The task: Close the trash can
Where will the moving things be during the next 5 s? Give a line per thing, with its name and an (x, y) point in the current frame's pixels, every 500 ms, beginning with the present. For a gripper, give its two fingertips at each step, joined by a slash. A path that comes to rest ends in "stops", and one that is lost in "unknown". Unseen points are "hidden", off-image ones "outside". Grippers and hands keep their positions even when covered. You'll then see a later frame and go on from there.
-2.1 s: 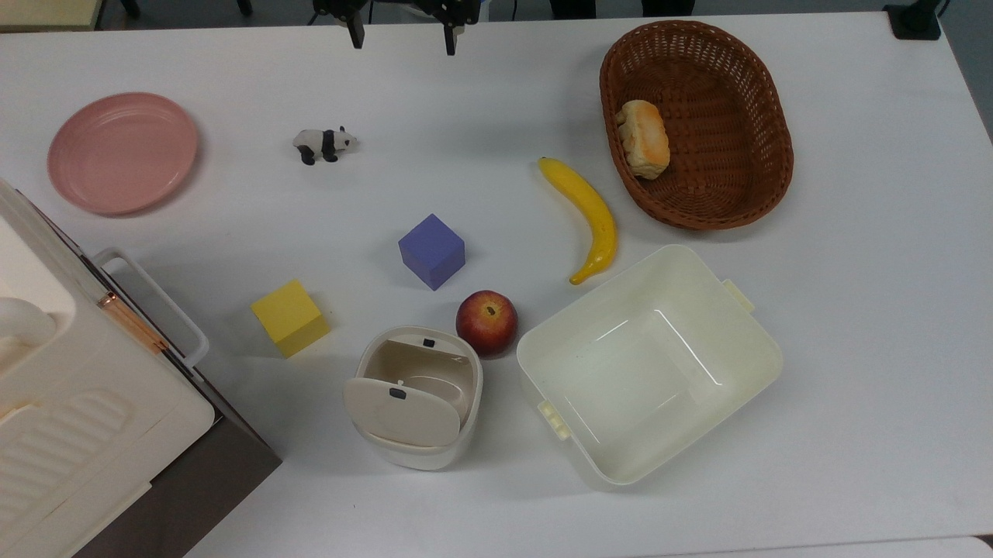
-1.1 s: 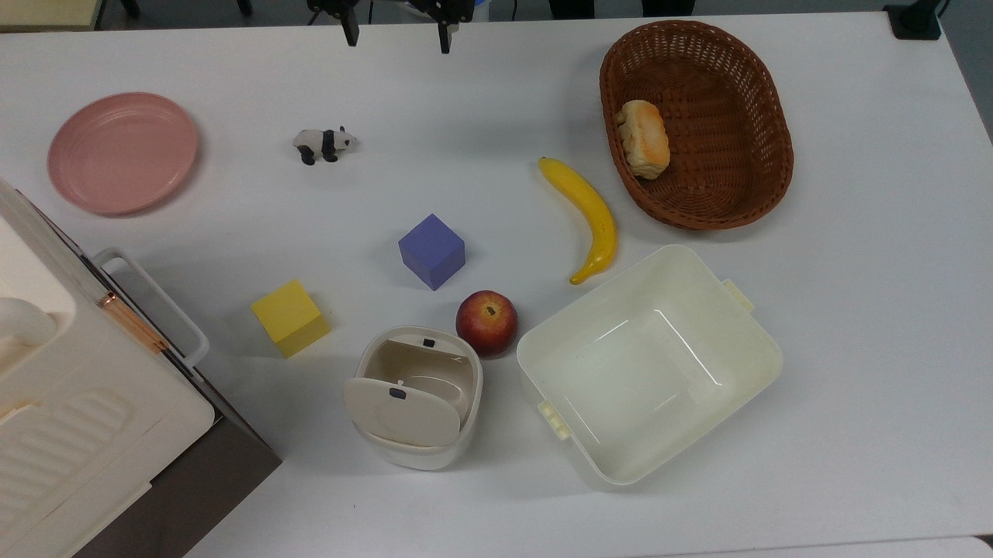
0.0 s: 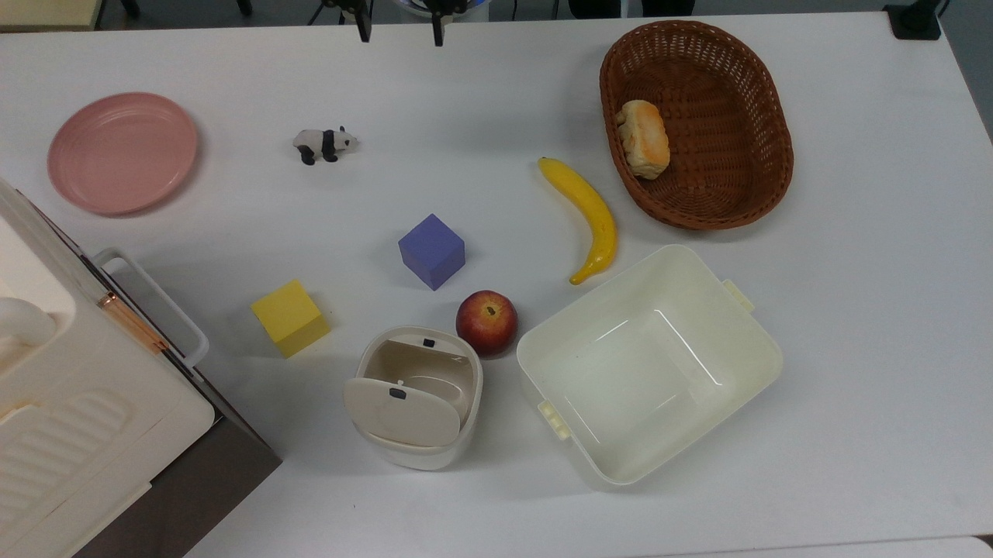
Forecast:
gripper: (369, 39)/(438, 43) (404, 46)/(405, 47) (403, 57)/(404, 57) (354, 155)/(355, 155) (328, 268)/(329, 268) (325, 323)/(326, 323) (342, 360)/(343, 360) (358, 377)/(360, 377) (388, 394)/(389, 394) (389, 397)/(390, 397) (389, 404)/(390, 404)

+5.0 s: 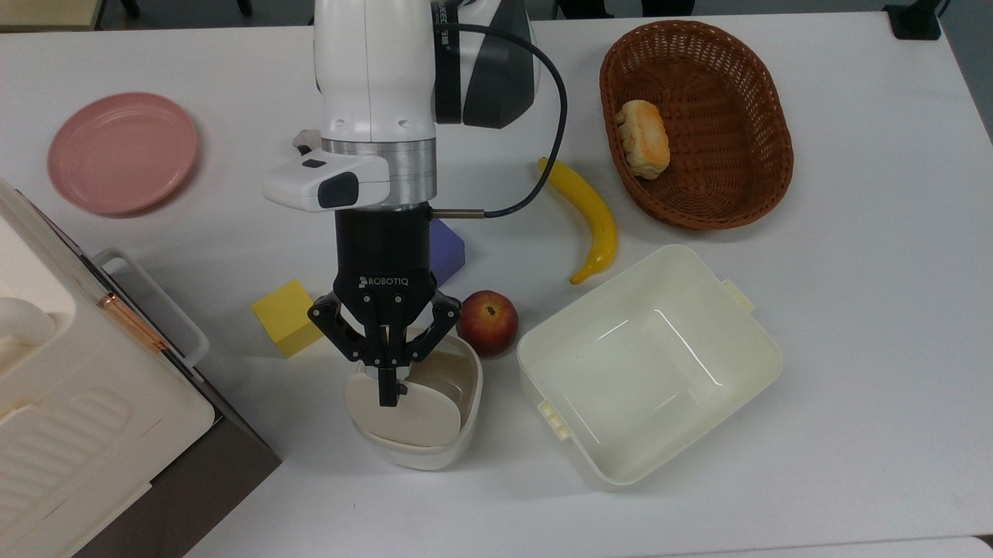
gripper: (389, 404)/(390, 404) (385, 404)/(386, 404) (384, 405)/(385, 405) (385, 392)/(386, 392) (399, 368)/(399, 368) (406, 366)/(406, 366) (409, 364)/(410, 364) (411, 361)/(411, 361) (412, 360)/(413, 360) (411, 361)/(412, 361) (389, 285)/(389, 285)

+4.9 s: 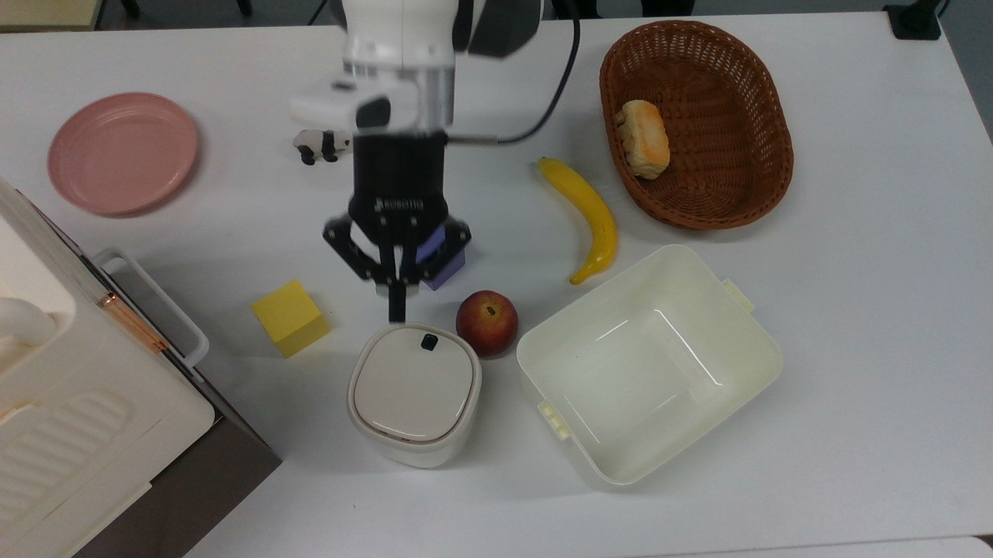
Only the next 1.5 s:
gripper: (397, 321)/(398, 321) (391, 129)/(396, 129) (354, 50)/(419, 52) (320, 24)/(405, 28)

